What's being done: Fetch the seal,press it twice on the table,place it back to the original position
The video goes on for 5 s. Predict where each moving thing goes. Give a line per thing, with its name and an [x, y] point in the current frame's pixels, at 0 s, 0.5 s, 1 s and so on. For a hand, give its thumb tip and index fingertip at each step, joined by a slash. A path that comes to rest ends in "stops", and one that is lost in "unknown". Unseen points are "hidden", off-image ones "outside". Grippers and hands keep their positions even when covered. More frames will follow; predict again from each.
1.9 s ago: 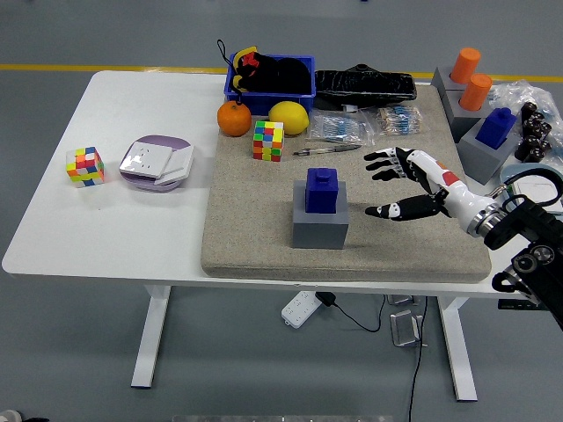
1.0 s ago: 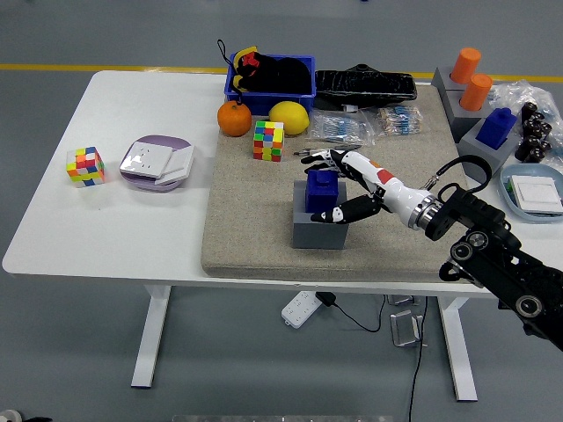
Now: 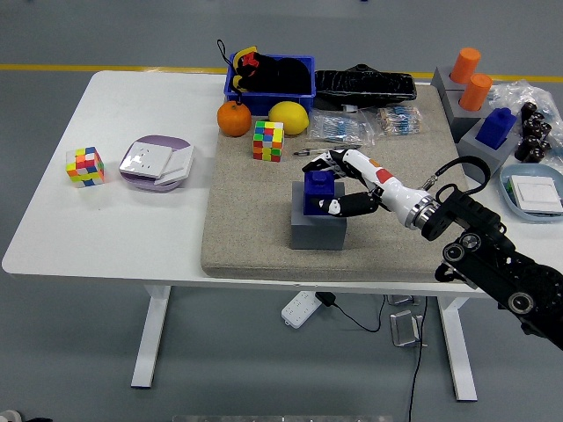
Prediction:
blue square seal: [319, 194] [320, 193] [321, 193] [321, 193] [321, 192] [320, 192] [319, 187] [352, 135] [410, 147] [416, 188] [406, 197]
right robot hand: [311, 202]/[304, 170] [306, 214]/[297, 164] [307, 214]/[296, 157] [310, 214]/[300, 159] [314, 205]/[307, 162] [315, 203]/[308, 165] [314, 196]/[306, 159] [346, 146]/[344, 105] [403, 156]/[406, 118] [410, 195]/[414, 161] [401, 204]/[403, 169]

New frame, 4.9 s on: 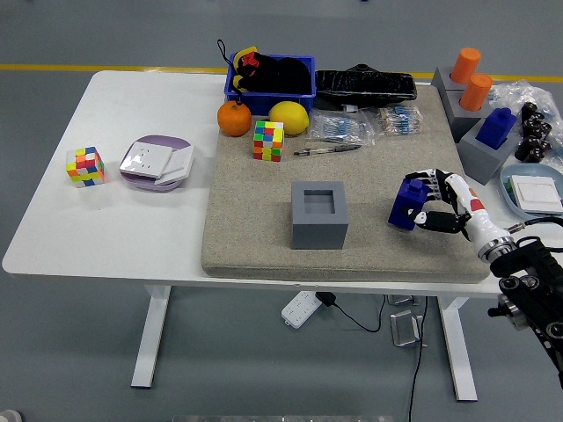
blue square seal: [409, 204] [395, 168] [373, 144] [322, 175] [311, 178] [317, 181] [320, 186] stops
right robot hand: [404, 210]/[406, 177] [389, 177]/[392, 138] [367, 155]/[369, 112] [316, 186]/[312, 145] [307, 189]/[300, 149] [312, 190]/[305, 153] [315, 194]/[308, 157] stops

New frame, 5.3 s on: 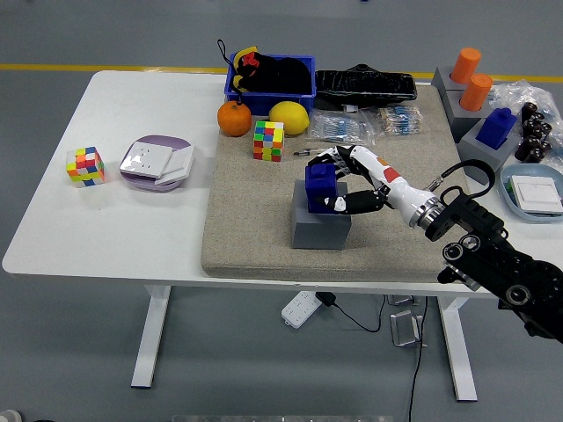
right robot hand: [316, 200]/[309, 164] [309, 197]/[301, 161] [311, 196]/[304, 160] [313, 196]/[305, 160] [314, 197]/[308, 161] [315, 200]/[308, 164] [313, 202]/[306, 167] [313, 206]/[305, 162] [314, 199]/[313, 146] [365, 164]/[376, 124] [472, 140]/[486, 108]

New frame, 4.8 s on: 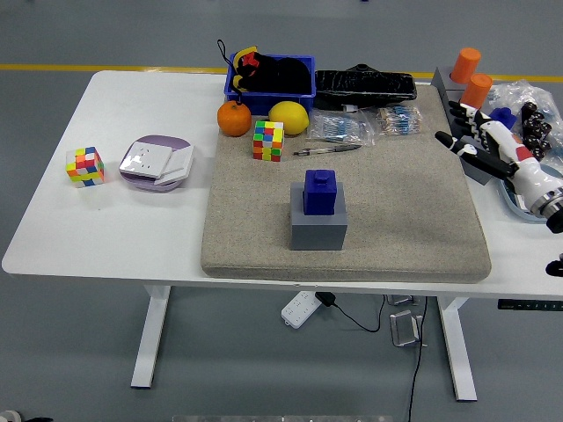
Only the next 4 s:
right robot hand: [437, 135]/[450, 104] [523, 146]/[539, 114] [537, 152]/[557, 120] [532, 155]/[552, 124] [530, 158]/[548, 128] [528, 159]/[547, 128] [529, 160]/[547, 128] [532, 159]/[551, 128] [536, 161]/[552, 130]

